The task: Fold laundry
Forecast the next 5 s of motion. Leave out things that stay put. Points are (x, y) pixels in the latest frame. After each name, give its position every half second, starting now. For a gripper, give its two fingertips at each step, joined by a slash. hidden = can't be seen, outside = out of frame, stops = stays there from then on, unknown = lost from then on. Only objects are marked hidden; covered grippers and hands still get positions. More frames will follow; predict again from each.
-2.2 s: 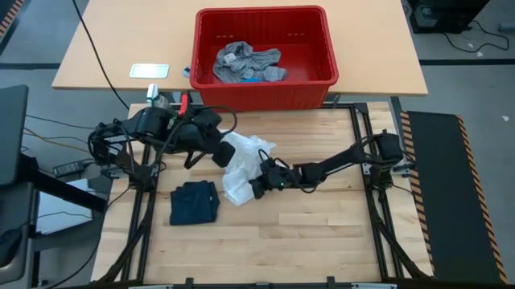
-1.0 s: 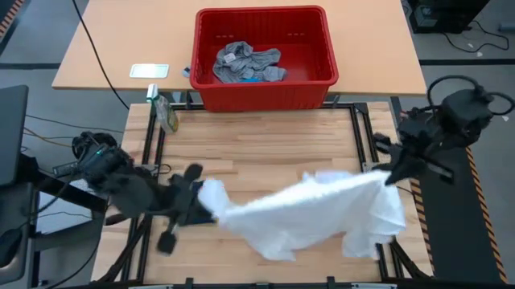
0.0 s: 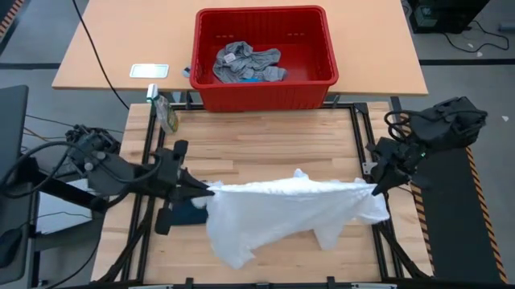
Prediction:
white lace shirt: (286, 210) (282, 197) (307, 172) (289, 177) (270, 185) (264, 187) (261, 189) stops
robot's left gripper: (213, 195)/(213, 195) (216, 195)/(216, 195) (267, 186)/(267, 186) (237, 188)/(237, 188) (223, 203)/(223, 203) (203, 207)/(204, 208) (189, 196)/(196, 201) (186, 211)/(191, 216) (186, 221)/(194, 230) (199, 214)/(205, 219) (218, 224)/(218, 224)
robot's right gripper: (375, 196)/(375, 195) (361, 168)/(361, 168) (369, 123)/(370, 123) (348, 107)/(348, 107) (257, 124)/(258, 122) (275, 144)/(282, 134) (282, 190)/(287, 183) (293, 231)/(299, 226) (292, 241)/(298, 236) (289, 231)/(292, 228) (299, 234)/(299, 234)

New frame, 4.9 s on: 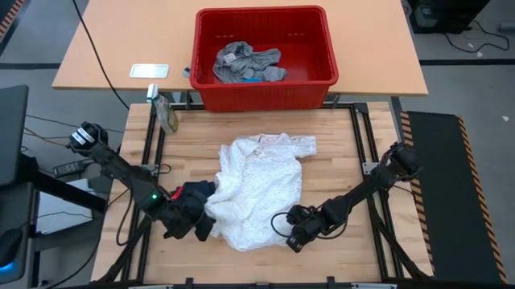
white lace shirt: (258, 190) (265, 193) (271, 195) (274, 196) (273, 197) (273, 197) (273, 197) (274, 192) (276, 181) (278, 170) (284, 151)
robot's left gripper: (216, 222)/(216, 222) (214, 227)/(214, 227) (213, 236)/(213, 236) (228, 240)/(228, 241) (222, 250)/(226, 253) (218, 252)/(225, 256) (217, 248)/(227, 255) (240, 252)/(240, 252) (236, 254)/(236, 254) (225, 182)/(225, 183) (209, 150)/(209, 151)
robot's right gripper: (294, 235)/(294, 234) (320, 207)/(321, 207) (342, 207)/(342, 207) (335, 211)/(335, 211) (336, 250)/(337, 249) (339, 238)/(344, 229) (337, 233)/(344, 224) (336, 235)/(337, 234) (338, 211)/(338, 211) (361, 122)/(361, 122) (378, 87)/(378, 86)

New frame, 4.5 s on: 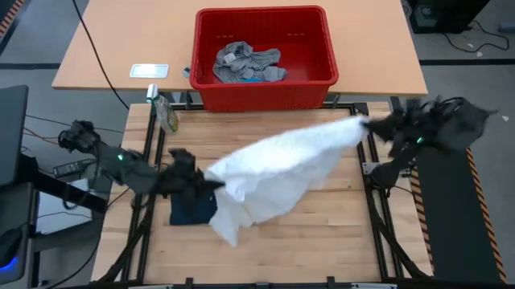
white lace shirt: (278, 170) (284, 151) (290, 141) (298, 158) (298, 158) (298, 158) (298, 159) (296, 158) (291, 155) (286, 151) (279, 139)
robot's left gripper: (225, 182)/(225, 183) (209, 150)/(209, 151) (210, 151)/(214, 157) (218, 168)/(221, 180) (249, 183)/(248, 194) (254, 178)/(252, 188) (252, 177)/(252, 177) (240, 159)/(240, 160) (188, 123)/(188, 123) (167, 108)/(167, 108) (157, 71)/(157, 71)
robot's right gripper: (361, 122)/(361, 122) (378, 87)/(378, 86) (353, 113)/(353, 113) (347, 126)/(347, 126) (346, 128)/(346, 127) (344, 131)/(344, 131) (344, 131)/(344, 131) (341, 132)/(341, 132) (376, 98)/(376, 98) (401, 77)/(401, 77) (382, 52)/(382, 52)

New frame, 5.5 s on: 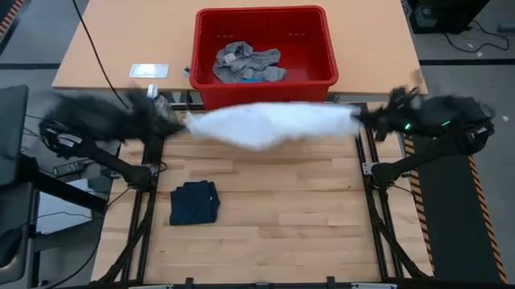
white lace shirt: (272, 123) (273, 154) (275, 186) (275, 198) stops
robot's left gripper: (191, 133)/(191, 133) (221, 241)/(221, 242) (233, 281)/(235, 283) (240, 264)/(242, 270) (267, 255)/(268, 261) (266, 252)/(267, 257) (274, 249)/(275, 254) (281, 239)/(284, 247) (279, 235)/(284, 246) (275, 269)/(276, 269) (277, 280)/(277, 282)
robot's right gripper: (349, 119)/(349, 119) (352, 208)/(352, 208) (365, 239)/(367, 234) (344, 237)/(344, 229) (327, 252)/(326, 244) (307, 254)/(305, 247) (302, 250)/(302, 250) (296, 238)/(296, 238) (291, 231)/(291, 231) (299, 242)/(299, 242) (325, 269)/(325, 269)

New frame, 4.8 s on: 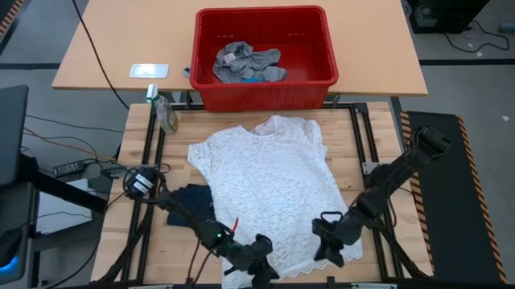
robot's left gripper: (279, 278)/(279, 278) (272, 284)/(273, 286) (246, 229)/(247, 231) (221, 161)/(221, 161) (208, 141)/(210, 145) (201, 160)/(203, 164) (205, 169)/(208, 172) (208, 168)/(211, 170) (209, 166)/(212, 169) (211, 164)/(213, 168) (221, 156)/(222, 160)
robot's right gripper: (315, 261)/(315, 261) (327, 276)/(327, 272) (323, 256)/(328, 249) (301, 224)/(308, 222) (288, 215)/(294, 214) (306, 213)/(311, 212) (287, 156)/(291, 155) (271, 142)/(272, 141) (253, 143)/(254, 142) (276, 143)/(276, 143) (306, 175)/(306, 175)

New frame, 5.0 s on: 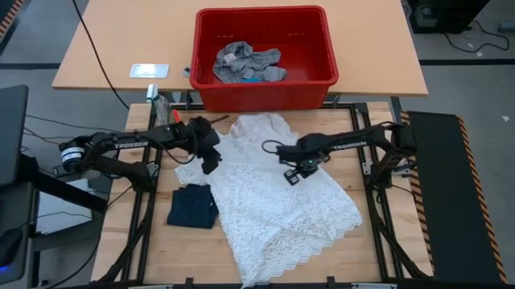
white lace shirt: (271, 193) (274, 185) (276, 178) (278, 176) (278, 177) (282, 181) (281, 182) (281, 182) (282, 186) (282, 191) (282, 197)
robot's left gripper: (221, 156)/(222, 160) (222, 152)/(224, 155) (223, 160)/(226, 164) (214, 164)/(216, 169) (203, 157)/(206, 161) (207, 180)/(208, 184) (203, 174)/(202, 180) (204, 176)/(199, 185) (203, 174)/(202, 177) (193, 174)/(193, 175) (202, 186)/(202, 186)
robot's right gripper: (306, 175)/(306, 175) (323, 159)/(323, 159) (324, 133)/(324, 132) (306, 137)/(309, 135) (280, 188)/(282, 187) (295, 235)/(298, 234) (292, 231)/(295, 228) (292, 261)/(298, 250) (295, 267)/(302, 259) (306, 271)/(307, 270) (323, 258)/(323, 258)

